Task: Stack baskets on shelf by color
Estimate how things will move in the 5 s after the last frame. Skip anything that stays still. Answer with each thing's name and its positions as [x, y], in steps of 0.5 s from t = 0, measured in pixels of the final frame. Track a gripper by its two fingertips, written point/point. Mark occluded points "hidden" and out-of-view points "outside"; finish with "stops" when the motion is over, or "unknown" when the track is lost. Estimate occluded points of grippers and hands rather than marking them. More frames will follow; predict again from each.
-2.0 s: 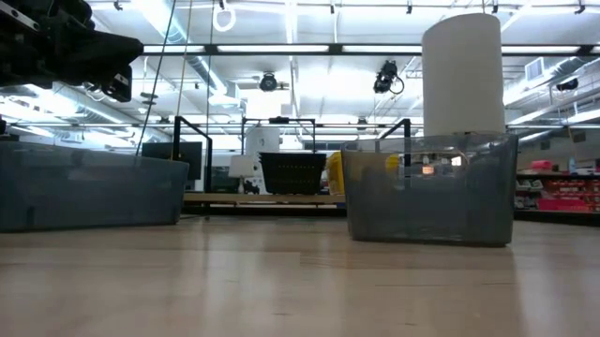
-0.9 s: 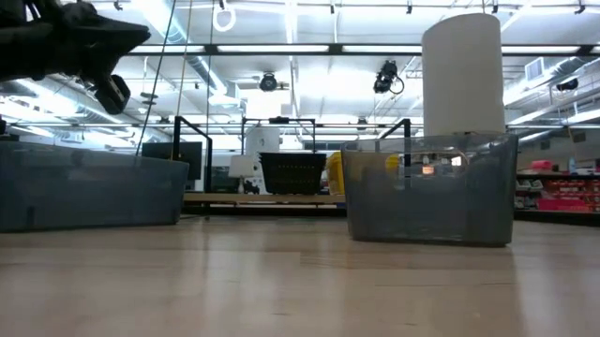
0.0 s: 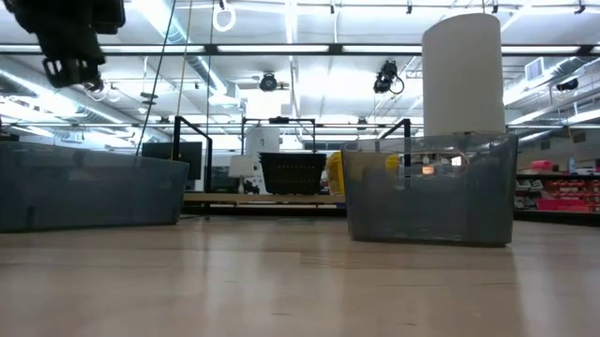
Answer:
translucent gray basket: [80, 186] [80, 186] [80, 186] [80, 186] [76, 182] [86, 137] [247, 55] [355, 47] [413, 66] [387, 98] [352, 111]
translucent gray basket: [430, 189] [430, 189] [430, 189] [430, 189] [430, 189] [430, 189] [430, 189] [430, 189] [430, 189] [418, 189] [368, 189]
robot's left gripper: [103, 54]/[103, 54] [14, 122]/[9, 118] [1, 137]/outside [8, 159]/outside outside [23, 138]/[22, 138] outside outside [427, 29]/[427, 28] [396, 73]/[397, 72] [349, 99]/[349, 99]

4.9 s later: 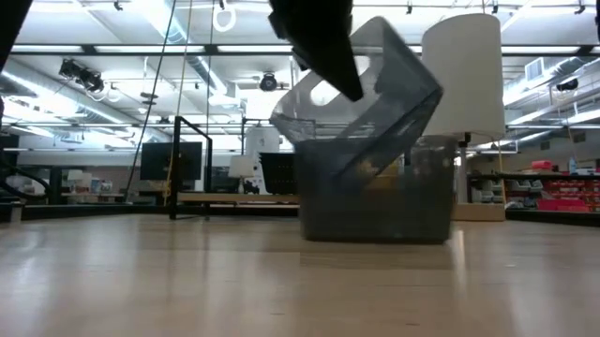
translucent gray basket: [357, 109] [332, 120] [328, 124] [303, 119] [282, 140] [277, 164] stops
translucent gray basket: [375, 189] [339, 189] [331, 189] [312, 189] [285, 188] [276, 188] stops
robot's left gripper: [363, 93]/[363, 92] [334, 107]/[334, 106] [324, 113]/[326, 104] [299, 80]/[299, 80] [269, 108]/[269, 107] [266, 99]/[270, 79] [72, 25]/outside outside outside outside outside

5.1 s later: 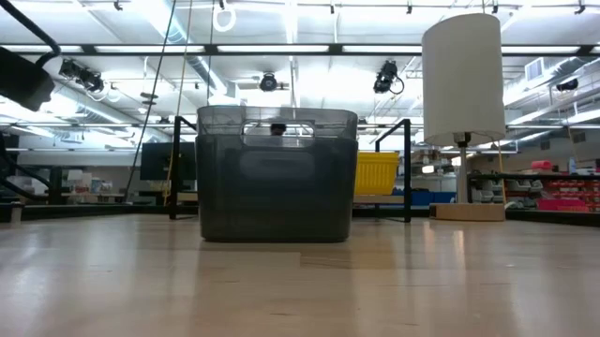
translucent gray basket: [277, 168] [277, 168] [277, 168] [277, 168] [276, 167] [244, 162] [204, 155] [164, 151] [125, 148] [96, 147] [70, 146]
translucent gray basket: [276, 188] [276, 188] [276, 188] [276, 188] [275, 189] [243, 186] [203, 183] [164, 181] [125, 179] [96, 178] [70, 176]
translucent gray basket: hidden [9, 98] [155, 19] [238, 36] [252, 68] [229, 75] [201, 75] [169, 73] [134, 71] [103, 94] [73, 124]
robot's left gripper: outside outside [175, 47]/[175, 47] [245, 66]/[245, 66] [250, 114]/[250, 114] [241, 128]/[241, 128] [281, 69]/[281, 69] [277, 65]/[276, 65] [249, 51]/[249, 51] [205, 100]/[205, 100] [211, 93]/[186, 83]

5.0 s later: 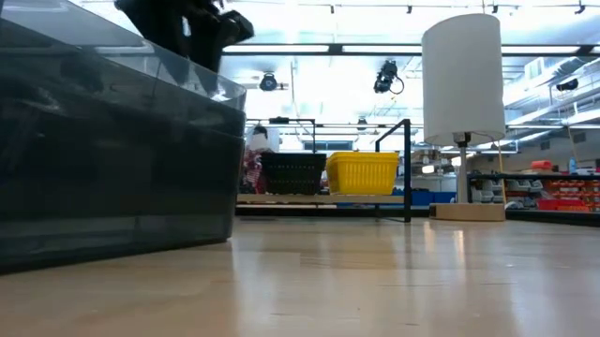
translucent gray basket: [70, 146] [70, 146] [70, 146] [67, 142] [111, 109] [179, 105] [195, 117] [209, 129] [216, 137] [220, 150] [219, 155]
translucent gray basket: [70, 176] [70, 176] [70, 176] [67, 172] [111, 132] [180, 120] [195, 130] [209, 140] [216, 147] [220, 159] [219, 164]
translucent gray basket: [73, 124] [73, 124] [73, 124] [69, 120] [111, 93] [179, 95] [195, 108] [209, 121] [216, 130] [220, 142] [219, 149]
robot's left gripper: [211, 93]/[186, 83] [53, 5]/outside outside outside [69, 105]/[67, 105] [167, 102]/[166, 102] [190, 119]/[190, 119] [204, 129]/[204, 129] [212, 136]/[212, 136] [223, 137]/[222, 138] [223, 136]/[222, 138]

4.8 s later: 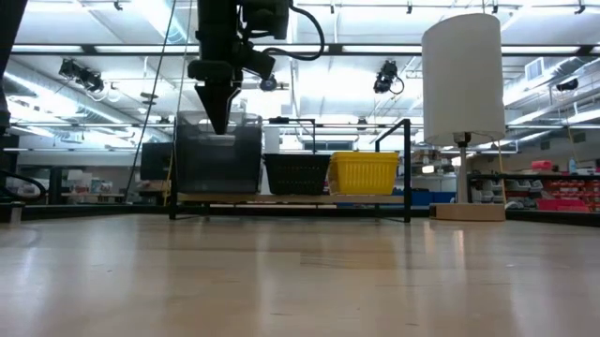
robot's left gripper: [223, 136]/[222, 138] [224, 133]/[223, 137] [223, 133]/[223, 136] [221, 117]/[222, 119] [252, 32]/[254, 25] [219, 36]/[215, 25] [178, 40]/[171, 27] [163, 53]/[157, 42] [169, 62]/[164, 53] [167, 84]/[163, 76] [165, 95]/[161, 85]
robot's right gripper: outside outside outside outside outside outside outside outside [477, 26]/[471, 33] [455, 70]/[453, 72] [455, 70]/[453, 72]

